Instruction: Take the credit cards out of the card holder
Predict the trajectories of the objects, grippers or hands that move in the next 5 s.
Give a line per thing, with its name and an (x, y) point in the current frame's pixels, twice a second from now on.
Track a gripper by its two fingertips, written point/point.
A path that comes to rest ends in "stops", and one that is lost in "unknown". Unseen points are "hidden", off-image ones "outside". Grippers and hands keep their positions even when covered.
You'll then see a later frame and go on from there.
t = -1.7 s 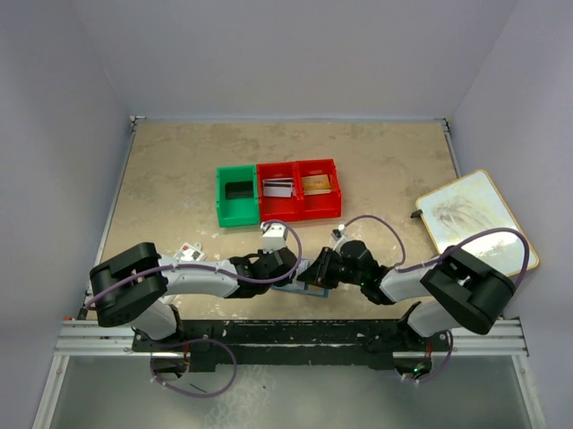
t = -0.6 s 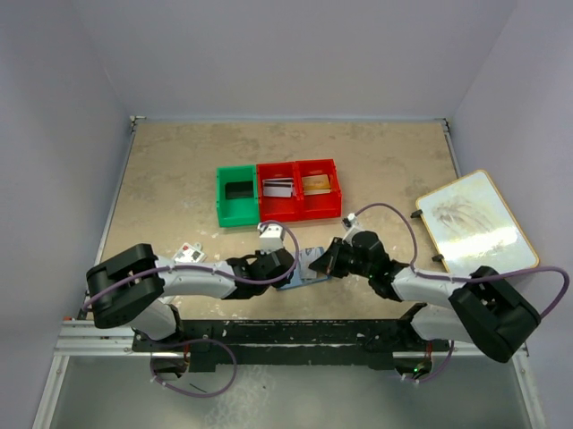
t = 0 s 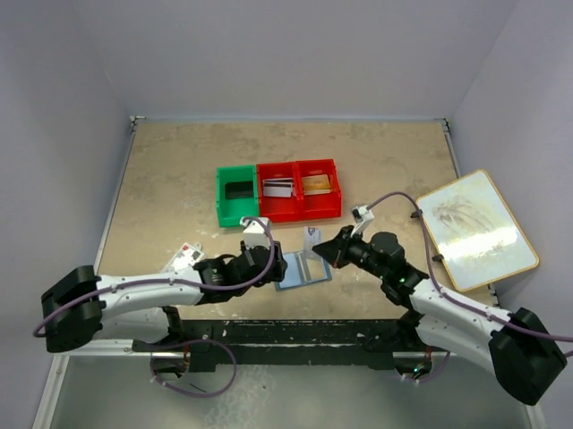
silver credit card: (312, 242) (298, 221) (285, 200) (276, 186) (278, 187) (279, 188) hidden hidden (281, 188) stops
robot's left gripper: (269, 262)/(285, 263) (220, 238)/(248, 235) (190, 220)/(219, 213) (166, 221)/(197, 212) stops
robot's right gripper: (313, 247)/(313, 247) (318, 228)/(318, 228) (297, 193)/(297, 193) (286, 185)/(286, 185) (283, 182)/(283, 182) (285, 178)/(285, 178) (284, 186)/(284, 184) (284, 191)/(284, 185) (276, 184)/(276, 184) (276, 195)/(276, 195) (278, 196)/(278, 196)

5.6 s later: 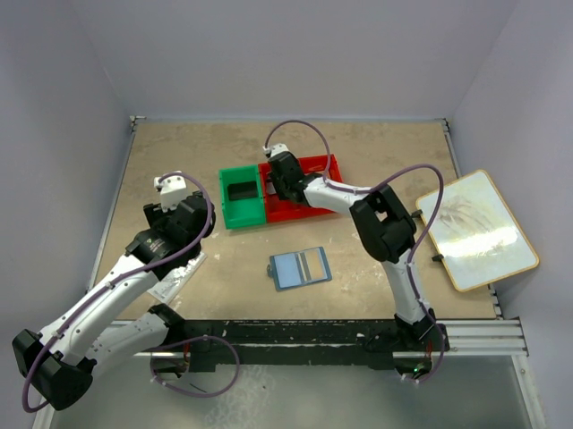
robot's left gripper: (165, 223)/(195, 214) (166, 223)/(196, 214) (169, 223)/(199, 216) (179, 223)/(209, 217) (236, 261)/(261, 260) (258, 277)/(281, 275) (263, 276)/(279, 274) (264, 275)/(275, 274) (265, 275)/(271, 274) stops
robot's right gripper: (284, 190)/(284, 190) (275, 187)/(275, 187) (283, 171)/(286, 170) (314, 233)/(332, 232) (311, 256)/(324, 255) (310, 263)/(321, 263) (309, 265)/(320, 266) (312, 264)/(321, 265) (311, 266)/(319, 266) (309, 266)/(316, 266) (305, 262)/(311, 262)

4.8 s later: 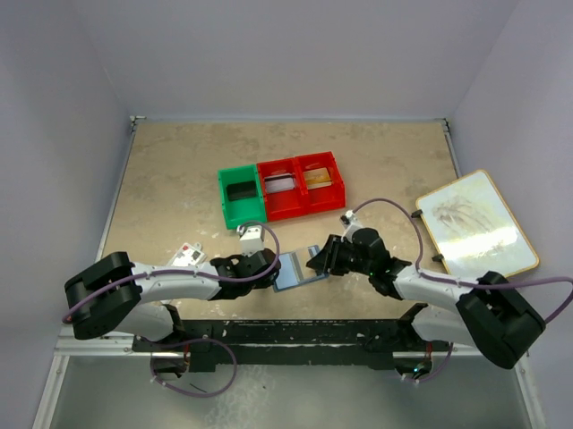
gold credit card: (306, 265) (304, 263) (295, 264) (289, 270) (286, 271) (286, 271) (286, 271) (286, 271) (286, 271) (286, 271) hidden
robot's left gripper: (266, 275)/(270, 274) (266, 274)/(270, 274) (266, 274)/(269, 274) (260, 274)/(264, 274) (261, 271)/(268, 270) (276, 275)/(285, 275) (270, 278)/(276, 278) (270, 278)/(275, 278) (270, 278)/(275, 278) (275, 261)/(285, 261) (277, 268)/(281, 268)
robot's right gripper: (307, 264)/(313, 265) (303, 266)/(308, 266) (293, 266)/(299, 266) (278, 272)/(284, 271) (292, 262)/(300, 262) (295, 274)/(303, 274) (292, 273)/(299, 273) (292, 275)/(296, 275) stops

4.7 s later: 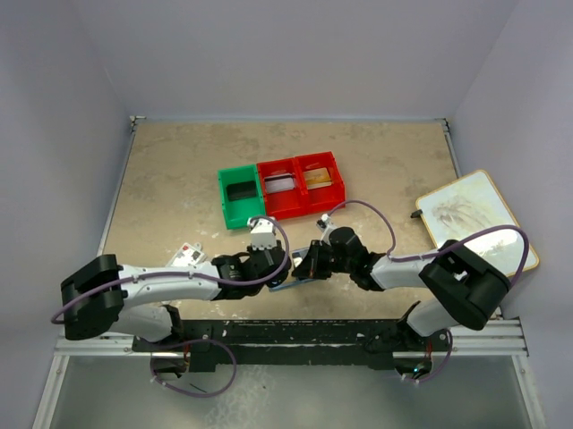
gold credit card: (285, 272) hidden hidden hidden hidden hidden hidden (293, 278) stops
robot's left gripper: (277, 263)/(284, 263) (278, 269)/(279, 269) (274, 271)/(275, 271) (274, 271)/(275, 271) (274, 271)/(275, 271) (273, 271)/(275, 271) (272, 271)/(274, 271) (278, 273)/(280, 273) stops
robot's right gripper: (292, 273)/(292, 273) (291, 274)/(291, 274) (287, 270)/(289, 270) (287, 265)/(288, 265) (287, 263)/(288, 263) (285, 264)/(287, 265) (288, 264)/(288, 264) (299, 278)/(299, 278) (294, 274)/(295, 274) stops

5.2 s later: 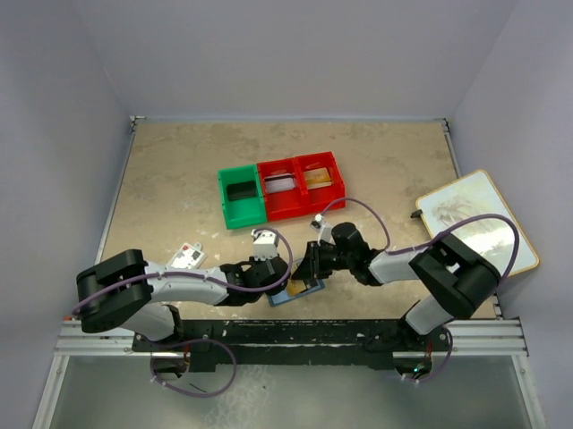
gold credit card: (295, 282) (298, 276) (301, 260) (313, 231) (321, 200) (320, 183) (320, 188) (320, 193) (320, 194) (315, 191) hidden
robot's left gripper: (279, 275)/(280, 275) (278, 275)/(280, 275) (271, 271)/(280, 272) (242, 256)/(270, 256) (205, 226)/(237, 224) (188, 223)/(221, 220) stops
robot's right gripper: (292, 277)/(294, 277) (296, 273)/(296, 273) (301, 260)/(301, 260) (312, 233)/(312, 233) (338, 178)/(338, 178) (321, 185)/(321, 185) (318, 191)/(318, 191) (318, 197)/(318, 197) (322, 190)/(322, 190) (324, 187)/(324, 187) (319, 180)/(319, 180)

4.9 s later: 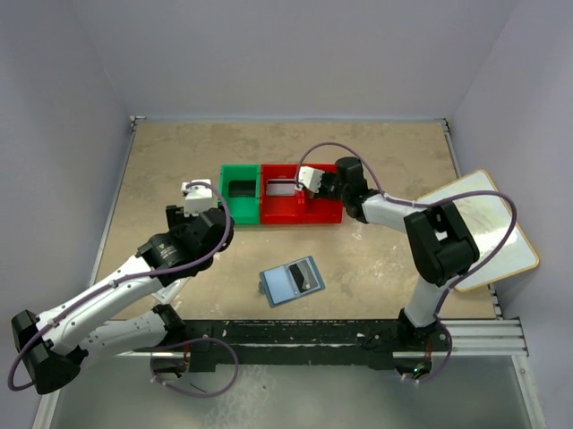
robot's left gripper: (185, 224)/(217, 222) (186, 224)/(217, 222) (186, 224)/(217, 223) (187, 224)/(218, 223) (188, 224)/(218, 223) (197, 226)/(226, 227) (235, 244)/(256, 246) (261, 258)/(281, 261) (266, 269)/(284, 273) (271, 274)/(287, 278) (272, 285)/(284, 288)
robot's right gripper: (320, 182)/(320, 182) (317, 179)/(317, 179) (319, 182)/(319, 182) (320, 192)/(321, 187) (320, 174)/(324, 166) (307, 219)/(318, 216) (304, 263)/(315, 265) (310, 281)/(321, 285) (314, 279)/(326, 284) (311, 288)/(323, 292) (292, 258)/(305, 261)

